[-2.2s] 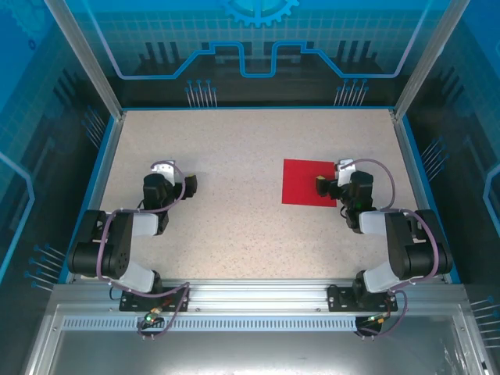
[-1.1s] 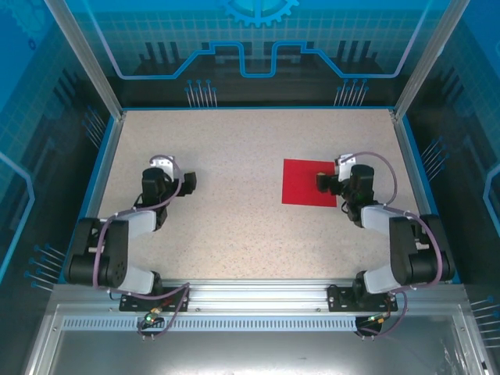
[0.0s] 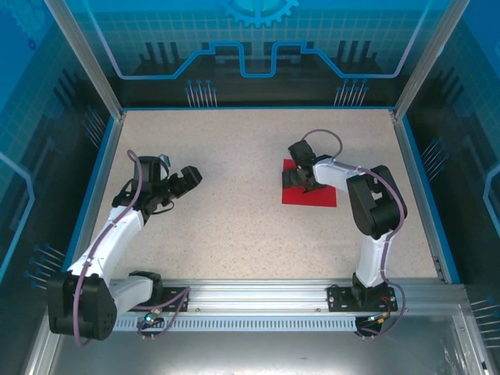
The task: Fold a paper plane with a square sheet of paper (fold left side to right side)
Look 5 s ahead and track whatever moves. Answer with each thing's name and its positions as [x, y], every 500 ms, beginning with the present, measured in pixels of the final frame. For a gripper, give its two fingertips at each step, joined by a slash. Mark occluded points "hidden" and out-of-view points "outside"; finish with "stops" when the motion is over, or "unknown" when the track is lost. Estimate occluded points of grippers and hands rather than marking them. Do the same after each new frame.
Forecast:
red paper sheet: [309, 183] [287, 194] [275, 201] [273, 202] [272, 202] [272, 202] [269, 199] [278, 171] [281, 149] [277, 163] [271, 192]
robot's left gripper: [177, 190]/[198, 176] [177, 192]/[198, 178] [187, 195]/[205, 182] [239, 194]/[251, 187] [254, 203]/[266, 197] [254, 203]/[263, 198] [247, 188]/[259, 181] [220, 175]/[232, 164] [251, 156]/[258, 148] [265, 152]/[265, 152] [257, 192]/[257, 192]
robot's right gripper: [290, 183]/[315, 182] [276, 202]/[302, 202] [254, 219]/[280, 217] [279, 203]/[306, 206] [282, 208]/[308, 211] [274, 206]/[295, 209] [269, 208]/[275, 209] [274, 185]/[277, 186] [284, 156]/[285, 157] [283, 157]/[286, 161] [294, 186]/[316, 190]

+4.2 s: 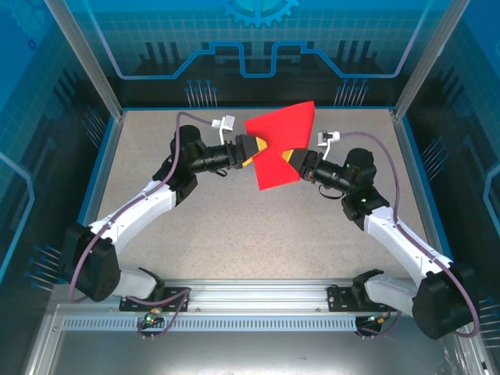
red paper sheet: [280, 145] [275, 175] [269, 204] [269, 215] [273, 214] [276, 212] stops
robot's left gripper: [261, 152]/[266, 146] [263, 162]/[263, 162] [251, 209]/[251, 209] [248, 212]/[252, 211] [260, 205]/[270, 199] [268, 207]/[276, 203] [269, 207]/[275, 203] [258, 210]/[269, 204] [262, 214]/[273, 210] stops
robot's right gripper: [284, 154]/[285, 156] [286, 164]/[299, 171] [295, 202]/[305, 205] [286, 219]/[289, 219] [284, 218]/[287, 218] [286, 206]/[295, 210] [280, 203]/[285, 206] [287, 211]/[287, 211] [288, 215]/[288, 215] [292, 207]/[301, 210] [296, 205]/[307, 208]

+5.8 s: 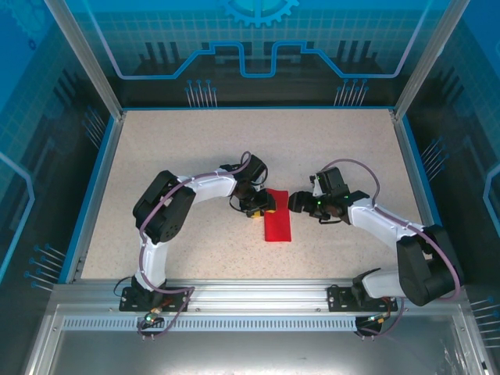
robot's left gripper: [262, 216]/[272, 213] [262, 216]/[272, 213] [261, 216]/[272, 213] [261, 216]/[271, 214] [261, 216]/[272, 213] [262, 216]/[271, 213] [261, 216]/[271, 213] [261, 216]/[271, 213] [261, 216]/[271, 214] [260, 215]/[273, 211] [270, 207]/[276, 205]
robot's right gripper: [291, 205]/[308, 210] [290, 205]/[307, 210] [289, 206]/[305, 211] [289, 208]/[303, 212] [289, 207]/[304, 212] [289, 207]/[304, 212] [289, 212]/[299, 216] [287, 215]/[293, 217] [285, 220]/[289, 221] stops

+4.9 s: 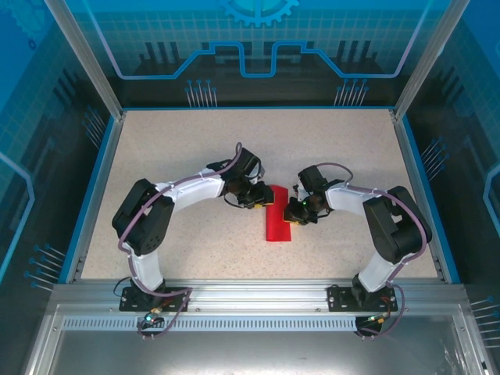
robot's left gripper: [264, 205]/[272, 203] [271, 217]/[277, 215] [261, 218]/[266, 216] [267, 215]/[272, 213] [273, 221]/[278, 220] [273, 221]/[278, 220] [272, 224]/[277, 223] [272, 234]/[278, 234] [274, 245]/[280, 245] [267, 234]/[274, 233] [271, 226]/[278, 225]
robot's right gripper: [286, 220]/[289, 221] [286, 220]/[289, 221] [286, 220]/[289, 221] [286, 220]/[289, 221] [285, 220]/[289, 221] [281, 208]/[284, 210] [278, 207]/[281, 209] stops

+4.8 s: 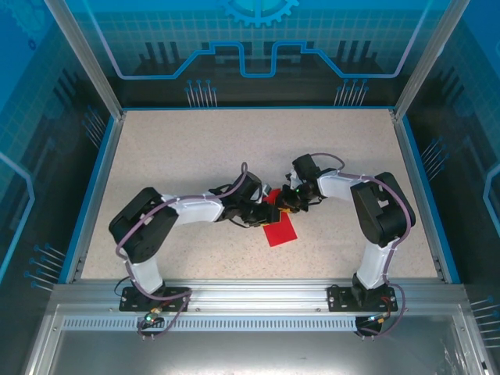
robot's left gripper: [272, 222]/[279, 220] [272, 227]/[278, 225] [272, 227]/[278, 225] [270, 225]/[278, 224] [263, 211]/[271, 209] [258, 192]/[266, 189] [260, 194]/[265, 192] [265, 194]/[270, 193] [260, 183]/[265, 181] [254, 182]/[261, 180] [265, 217]/[272, 215]
robot's right gripper: [276, 208]/[280, 209] [276, 199]/[283, 201] [291, 230]/[294, 231] [291, 234]/[294, 235] [292, 234]/[295, 235] [291, 233]/[295, 234] [291, 233]/[294, 234] [291, 233]/[294, 234] [289, 238]/[293, 239] [288, 216]/[309, 221] [302, 214]/[324, 224]

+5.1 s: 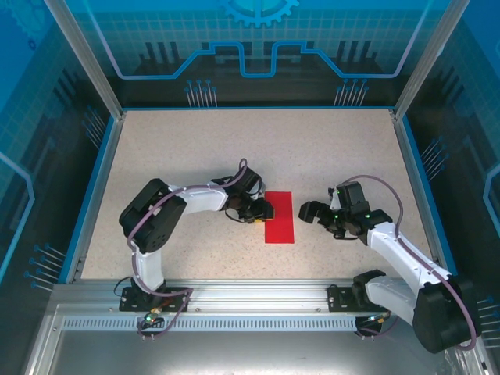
robot's left gripper: [265, 220]/[272, 218] [265, 221]/[271, 220] [265, 221]/[271, 220] [265, 221]/[271, 220] [264, 221]/[273, 219] [255, 213]/[268, 214] [273, 234]/[288, 244] [280, 232]/[296, 246] [282, 230]/[296, 244] [284, 232]/[292, 240] [288, 233]/[289, 234]
robot's right gripper: [302, 214]/[323, 224] [297, 218]/[316, 227] [290, 221]/[301, 229] [282, 227]/[293, 234] [280, 224]/[290, 231] [279, 214]/[289, 222] [278, 206]/[288, 214] stops

